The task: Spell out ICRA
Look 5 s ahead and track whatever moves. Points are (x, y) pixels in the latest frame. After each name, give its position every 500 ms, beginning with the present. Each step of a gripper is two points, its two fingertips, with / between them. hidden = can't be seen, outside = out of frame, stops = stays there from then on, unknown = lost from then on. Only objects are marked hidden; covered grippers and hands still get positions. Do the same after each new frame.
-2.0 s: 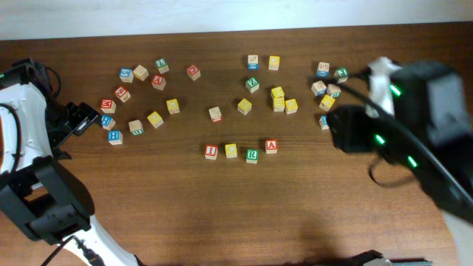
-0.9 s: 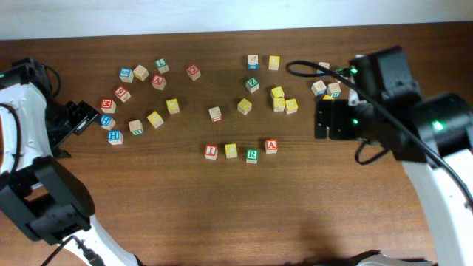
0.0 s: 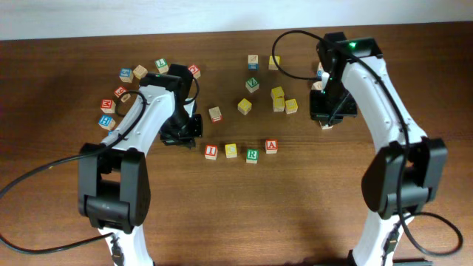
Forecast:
robot's left gripper: (192, 145)/(192, 145) (195, 151)/(195, 151) (204, 158)/(204, 158) (205, 156)/(205, 156) (205, 156)/(205, 156) (205, 156)/(205, 156) (169, 153)/(169, 153) (168, 153)/(168, 153) (170, 154)/(170, 154) (190, 151)/(190, 151) (200, 150)/(200, 150)
robot's right gripper: (323, 124)/(323, 124) (307, 136)/(307, 136) (285, 143)/(285, 143) (278, 146)/(278, 146) (273, 154)/(273, 154) (277, 163)/(277, 163) (254, 174)/(254, 174) (250, 170)/(250, 170) (252, 166)/(252, 166) (286, 153)/(286, 153) (270, 151)/(270, 151)

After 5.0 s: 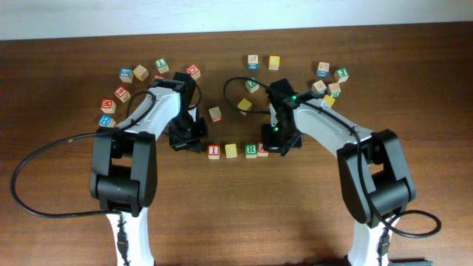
robot's left gripper: (200, 150)/(200, 150) (209, 151)/(209, 151) (214, 149)/(214, 149) (183, 142)/(183, 142) (160, 141)/(160, 141) (160, 141)/(160, 141) (160, 141)/(160, 141) (161, 140)/(161, 140) (161, 140)/(161, 140) (189, 141)/(189, 141) (210, 145)/(210, 145)
robot's right gripper: (270, 151)/(270, 151) (264, 152)/(264, 152) (261, 153)/(261, 153) (267, 120)/(267, 120) (228, 129)/(228, 129) (232, 140)/(232, 140) (231, 142)/(232, 142) (236, 138)/(236, 138) (231, 141)/(231, 141) (280, 129)/(281, 129) (270, 151)/(270, 151)

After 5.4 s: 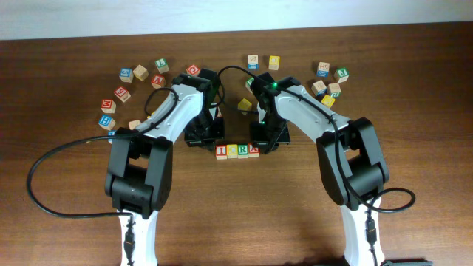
robot's left gripper: (213, 148)/(213, 148) (211, 147)/(211, 147) (179, 134)/(179, 134) (163, 131)/(163, 131) (161, 132)/(161, 132) (161, 132)/(161, 132) (161, 132)/(161, 132) (174, 137)/(174, 137) (206, 152)/(206, 152) (210, 150)/(210, 150) (212, 148)/(212, 148)
robot's right gripper: (261, 152)/(261, 152) (260, 152)/(260, 152) (268, 150)/(268, 150) (244, 167)/(245, 167) (241, 165)/(242, 165) (240, 163)/(240, 163) (240, 162)/(240, 162) (260, 147)/(260, 147) (267, 149)/(267, 149) (259, 151)/(259, 151) (259, 150)/(259, 150)

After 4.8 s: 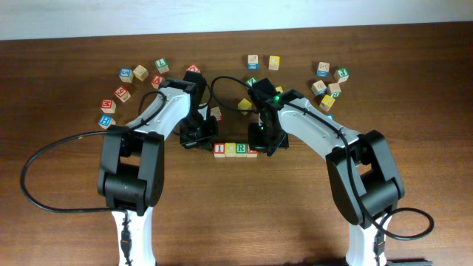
robot's left gripper: (212, 148)/(212, 148) (212, 148)/(212, 148) (210, 148)/(210, 148) (190, 138)/(190, 138) (132, 133)/(171, 119) (125, 187)/(166, 169) stops
robot's right gripper: (259, 151)/(259, 151) (258, 149)/(258, 149) (257, 149)/(258, 149) (274, 142)/(278, 143) (326, 141)/(371, 149) (357, 193)/(403, 199) (357, 193)/(403, 199) (366, 190)/(413, 199) (358, 186)/(399, 190) (334, 170)/(376, 161) (329, 157)/(370, 148)

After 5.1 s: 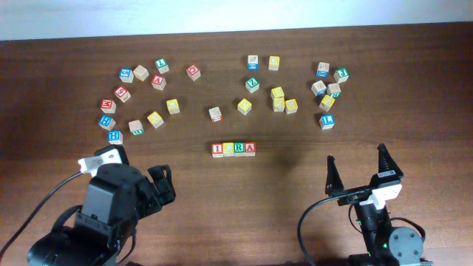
robot's left gripper: (123, 189)/(164, 170) (122, 189)/(164, 170) (123, 189)/(164, 170) (123, 189)/(164, 170) (123, 189)/(164, 170) (123, 189)/(164, 170) (123, 185)/(165, 167) (107, 199)/(151, 193) (120, 175)/(162, 174) (127, 168)/(167, 168) (122, 169)/(162, 168)
robot's right gripper: (330, 157)/(372, 147) (327, 156)/(368, 147) (321, 164)/(358, 156) stops

